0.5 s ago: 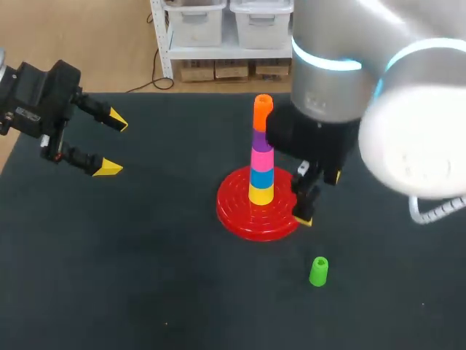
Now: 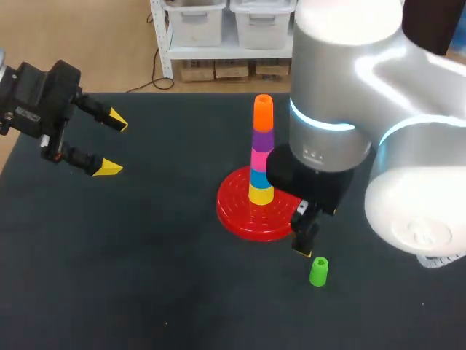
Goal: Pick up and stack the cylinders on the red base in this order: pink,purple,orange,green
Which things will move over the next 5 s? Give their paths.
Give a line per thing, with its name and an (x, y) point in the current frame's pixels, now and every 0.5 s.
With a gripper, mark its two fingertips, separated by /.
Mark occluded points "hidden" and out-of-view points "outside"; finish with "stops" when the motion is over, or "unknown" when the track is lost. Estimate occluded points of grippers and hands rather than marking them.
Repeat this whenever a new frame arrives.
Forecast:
green cylinder: (318, 271) (318, 271) (318, 271) (318, 270) (322, 258) (331, 211) (310, 137) (283, 85) (266, 77) (263, 80) (265, 83)
robot's right gripper: (306, 250)/(328, 212) (308, 272)/(327, 233) (312, 277)/(327, 245) (316, 270)/(323, 255) (318, 257)/(323, 246) (332, 211)/(339, 199) (305, 130)/(314, 120) (279, 79)/(289, 69) (261, 72)/(271, 63) (258, 77)/(267, 68) (262, 78)/(271, 69)

